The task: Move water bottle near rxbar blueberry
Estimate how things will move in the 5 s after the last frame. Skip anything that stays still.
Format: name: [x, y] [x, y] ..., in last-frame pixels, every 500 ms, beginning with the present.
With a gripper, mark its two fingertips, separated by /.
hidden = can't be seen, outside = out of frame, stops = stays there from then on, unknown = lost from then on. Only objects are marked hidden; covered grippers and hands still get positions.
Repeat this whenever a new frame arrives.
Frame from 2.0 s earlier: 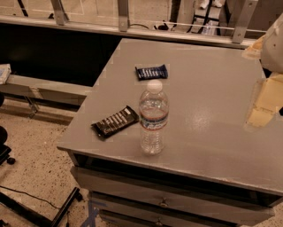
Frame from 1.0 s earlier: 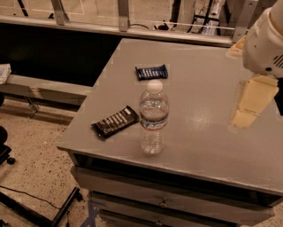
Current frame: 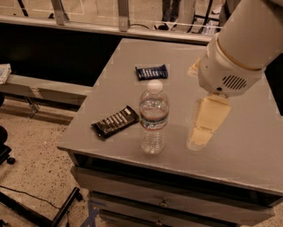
clear plastic water bottle: [153, 117] [153, 117] [153, 117] [153, 117] [153, 117] [155, 113] [160, 108] [168, 90] [173, 70] [177, 54] [177, 45]
robot gripper: [193, 148]/[189, 73] [178, 148]/[176, 74] [162, 148]/[163, 76] [157, 144]/[160, 80] [156, 141]/[160, 89] [154, 132]/[161, 98] [158, 124]/[166, 98] [165, 107]/[173, 82] [166, 87]/[174, 64] [167, 70]/[175, 51] [165, 60]/[175, 45]

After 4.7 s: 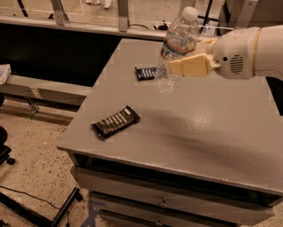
clear plastic water bottle: [178, 51] [176, 42] [175, 36] [171, 36] [172, 36] [176, 36] [180, 36] [185, 44] [187, 49] [184, 53] [181, 54]
robot gripper: [167, 67]/[176, 49] [164, 56]/[174, 43] [161, 48]/[172, 37] [159, 47]/[171, 37] [160, 46]/[173, 37] [164, 46]/[177, 37] [167, 45]/[180, 36] [173, 51]/[186, 43] [175, 55]/[188, 48] [173, 58]/[186, 51] [170, 60]/[184, 53]

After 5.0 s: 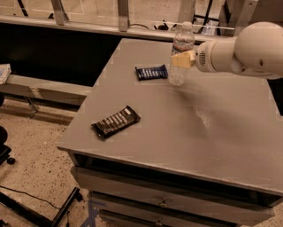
robot gripper: [170, 60]/[184, 53] [170, 60]/[184, 53] [169, 60]/[183, 53] [169, 60]/[183, 53] [169, 60]/[183, 53] [170, 61]/[185, 53] [163, 65]/[190, 51] [155, 67]/[195, 47] [154, 65]/[195, 45] [159, 59]/[201, 39] [166, 52]/[208, 32]

